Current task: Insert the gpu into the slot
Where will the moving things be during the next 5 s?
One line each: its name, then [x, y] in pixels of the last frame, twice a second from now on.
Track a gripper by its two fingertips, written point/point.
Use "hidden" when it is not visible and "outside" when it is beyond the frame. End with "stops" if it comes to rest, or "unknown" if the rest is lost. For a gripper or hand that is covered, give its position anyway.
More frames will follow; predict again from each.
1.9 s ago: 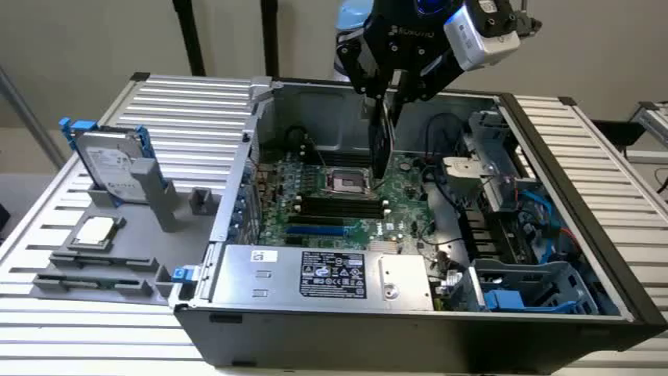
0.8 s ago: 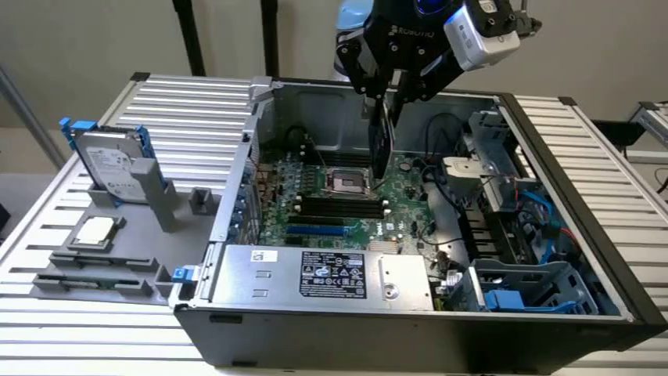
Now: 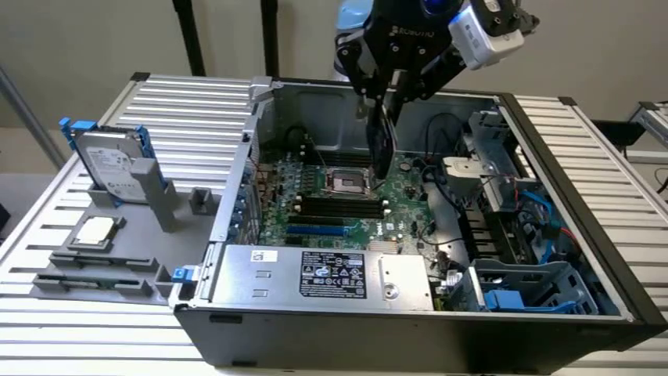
graphics card with black cooler: [379, 136] [378, 135] [377, 134] [376, 134] [374, 133] [373, 132] [372, 131] [369, 129] [367, 129] stops

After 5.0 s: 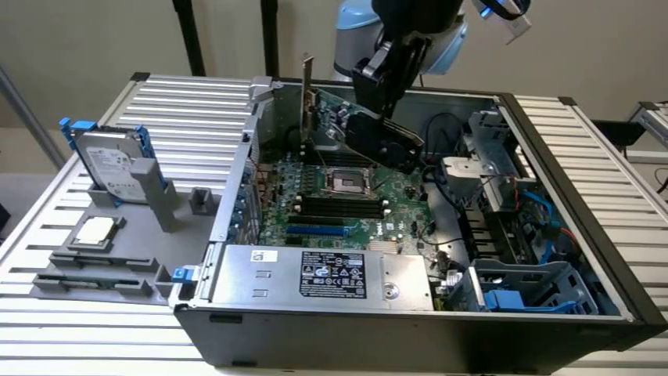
graphics card with black cooler: [363, 129] [361, 132] [360, 134] [358, 136] [356, 139] [353, 142] [351, 146] [348, 154] [345, 161] [341, 168] [337, 175]
gripper: [377, 122]/[370, 129] [376, 124]/[370, 131] [375, 125]/[370, 133] [374, 127]/[371, 134] [372, 128]/[370, 136] [370, 130]/[369, 138] [365, 135]/[364, 143] [363, 143]/[363, 153] [361, 152]/[361, 161] [358, 159]/[358, 169] [352, 166]/[352, 176]

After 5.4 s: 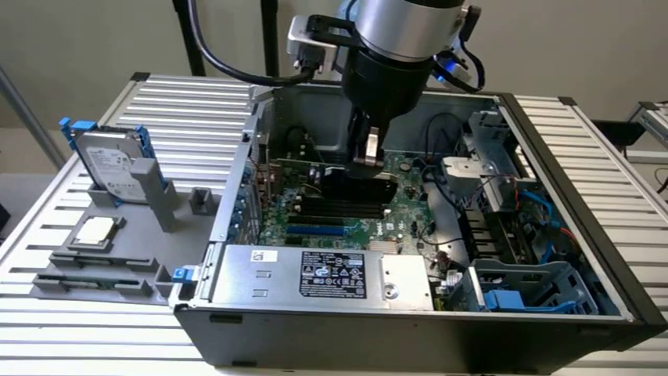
graphics card with black cooler: [333, 181] [330, 186] [328, 191] [327, 194] [325, 198] stops
gripper: [349, 171]/[349, 181] [347, 176]/[347, 186] [346, 181]/[345, 191] [345, 185]/[344, 195] [343, 189]/[343, 199] stops

